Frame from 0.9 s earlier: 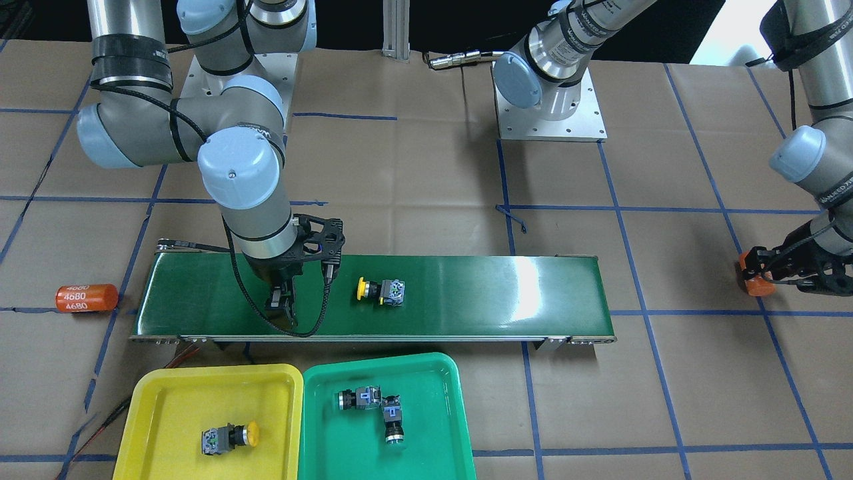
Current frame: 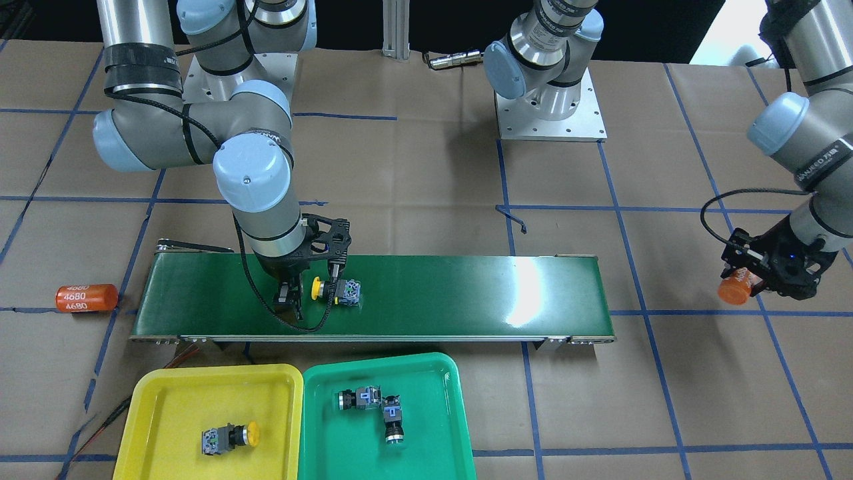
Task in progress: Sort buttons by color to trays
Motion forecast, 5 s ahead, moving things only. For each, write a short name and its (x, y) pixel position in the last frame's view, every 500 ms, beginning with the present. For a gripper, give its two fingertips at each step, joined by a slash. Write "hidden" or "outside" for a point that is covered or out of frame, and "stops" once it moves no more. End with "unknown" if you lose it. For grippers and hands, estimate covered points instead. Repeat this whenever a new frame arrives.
yellow push button: (336, 291) (301, 295) (267, 299) (237, 299) (211, 351) (188, 457) (205, 458) (222, 459) (235, 460) stops
orange cylinder marked 4680: (737, 285) (666, 281) (596, 277) (560, 278) (545, 283) (516, 287) (492, 287) (468, 287) (443, 287) (416, 287) (386, 286)
robot's left gripper: (733, 293)/(709, 276) (661, 294)/(646, 271) (591, 289)/(583, 264) (564, 288)/(559, 263) (574, 296)/(563, 250) (600, 243)/(566, 200) (627, 171)/(567, 148) (628, 154)/(563, 148) (614, 158)/(550, 156) stops
robot's right gripper: (301, 268)/(294, 315) (290, 274)/(284, 312) (253, 291)/(250, 308) (218, 285)/(213, 302) (182, 341)/(175, 362) (176, 438)/(168, 463) (212, 455)/(206, 478) (215, 430)/outside (202, 343)/(165, 410) (212, 241)/(143, 280) (215, 178)/(141, 181)

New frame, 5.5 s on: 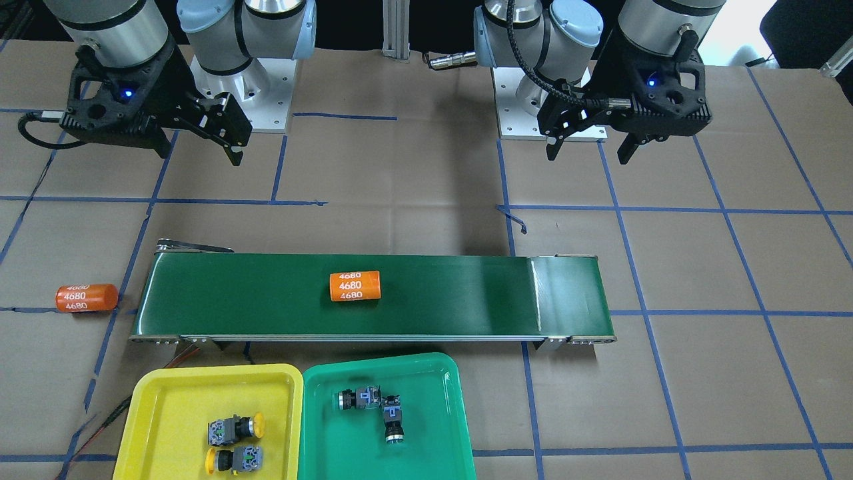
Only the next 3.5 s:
orange cylinder marked 4680: (355, 285) (322, 285) (291, 285) (262, 285) (234, 285) (205, 284) (172, 287) (140, 290)
robot's right gripper: (238, 158)/(172, 151) (243, 167)/(176, 160) (237, 180)/(168, 173) (228, 183)/(158, 174) stops

